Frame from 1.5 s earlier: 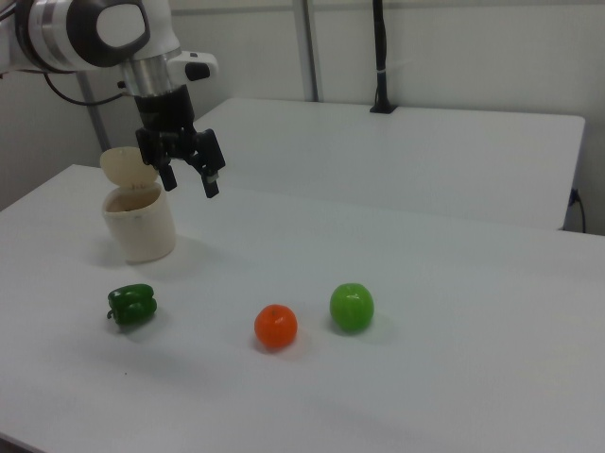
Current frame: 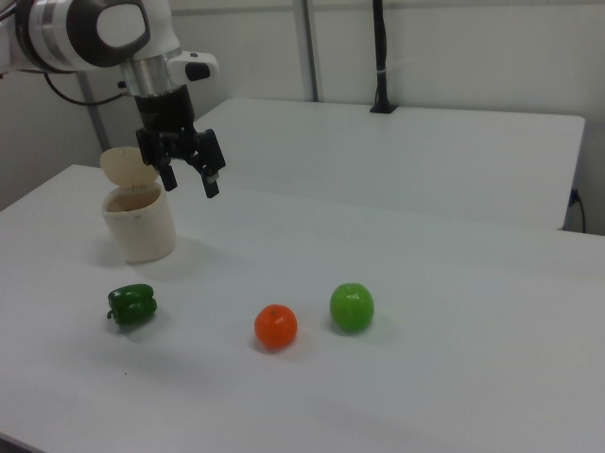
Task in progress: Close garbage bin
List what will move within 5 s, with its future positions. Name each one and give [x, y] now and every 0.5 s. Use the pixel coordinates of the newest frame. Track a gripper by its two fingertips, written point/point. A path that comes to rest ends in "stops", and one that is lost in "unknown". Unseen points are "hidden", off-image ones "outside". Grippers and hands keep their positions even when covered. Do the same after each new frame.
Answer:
gripper: [213, 195]/[175, 189] [207, 200]/[184, 196] [196, 200]/[196, 200] [199, 200]/[199, 200] [201, 184]/[201, 184] [179, 153]/[179, 153] [152, 134]/[152, 134] [128, 126]/[127, 126] [120, 135]/[119, 135] [121, 137]/[120, 137] [124, 154]/[124, 154]

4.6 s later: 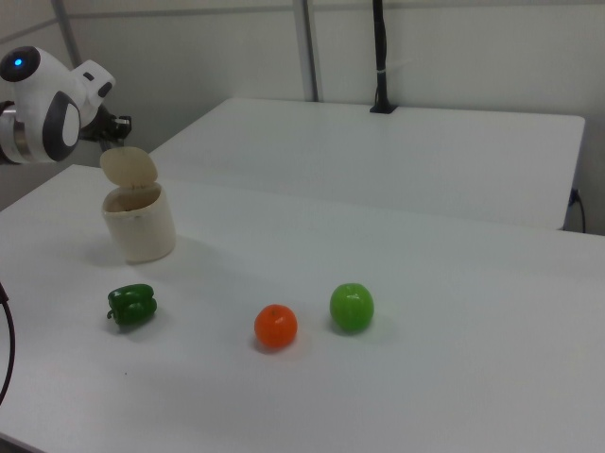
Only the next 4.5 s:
cream garbage bin lid: [129, 167] [129, 176] [130, 185] [131, 192] [132, 197] stops
gripper: [122, 142]/[121, 142] [125, 158]/[124, 158] [128, 179]/[127, 179] [129, 195]/[128, 195] [131, 204]/[131, 204] [131, 204]/[131, 204] [130, 198]/[129, 198] [145, 180]/[145, 180] [180, 195]/[179, 195] [198, 204]/[193, 203]

